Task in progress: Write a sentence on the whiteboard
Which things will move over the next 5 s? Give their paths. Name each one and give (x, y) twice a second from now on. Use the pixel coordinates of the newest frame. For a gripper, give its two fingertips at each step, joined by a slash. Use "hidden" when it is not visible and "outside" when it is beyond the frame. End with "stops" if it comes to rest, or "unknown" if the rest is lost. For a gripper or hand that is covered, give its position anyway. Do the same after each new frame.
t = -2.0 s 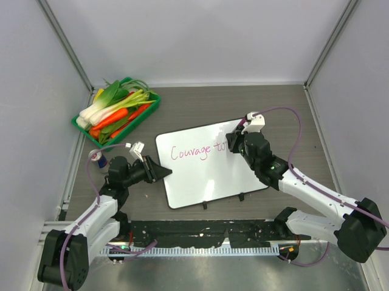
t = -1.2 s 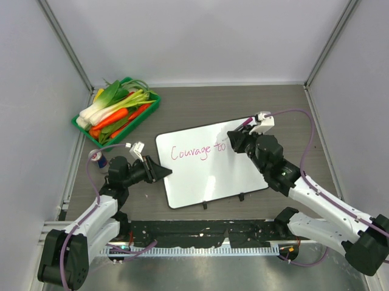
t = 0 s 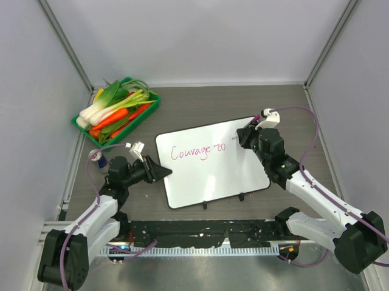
robot's right gripper: (239, 130)/(241, 130) (238, 129)/(240, 129) (238, 134)/(240, 134) (237, 138)/(239, 138) (239, 139)/(241, 140) (241, 134)/(243, 134) (239, 134)/(241, 135) (240, 135)/(242, 135) (242, 134)/(244, 134) (240, 133)/(242, 133) (240, 138)/(242, 139)

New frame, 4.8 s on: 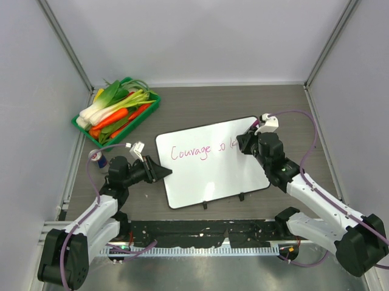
magenta whiteboard marker: (246, 133) (248, 134) (250, 134) (250, 131) (249, 131) (250, 133) (250, 133) (250, 131) (252, 130) stops
robot's right gripper: (239, 137)/(241, 137) (241, 139)/(243, 139) (245, 136)/(247, 136) (244, 134)/(247, 135) (243, 133)/(245, 133) (244, 139)/(246, 139) (245, 136)/(247, 136) (245, 134)/(247, 134) (246, 138)/(249, 138) (248, 132)/(250, 133) (249, 132)/(251, 132)

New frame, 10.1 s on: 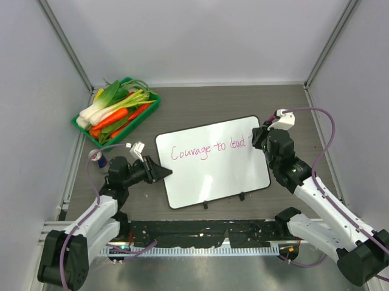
robot's right gripper: (255, 130)/(257, 130) (256, 130)/(258, 130) (258, 129)/(261, 129) (258, 132)/(260, 132) (256, 131)/(258, 132) (256, 132)/(258, 133) (254, 132)/(257, 133) (253, 132)/(255, 132) (252, 134)/(254, 134) (253, 137)/(255, 138) (255, 137)/(258, 137)

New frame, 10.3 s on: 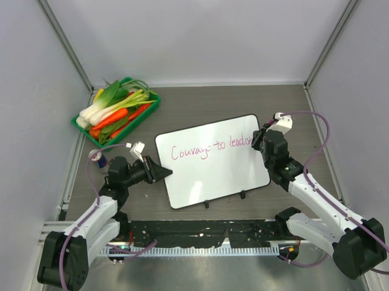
magenta whiteboard marker: (261, 131) (263, 130) (263, 129) (264, 131) (265, 133) (269, 133) (277, 131) (271, 133) (268, 134) stops
robot's right gripper: (256, 133)/(258, 133) (258, 131)/(260, 132) (259, 130)/(261, 131) (259, 133)/(261, 133) (260, 136)/(262, 136) (262, 136)/(264, 137) (271, 133)/(273, 134) (264, 134)/(267, 135) (262, 134)/(264, 134) (262, 134)/(264, 135) (265, 132)/(267, 133)

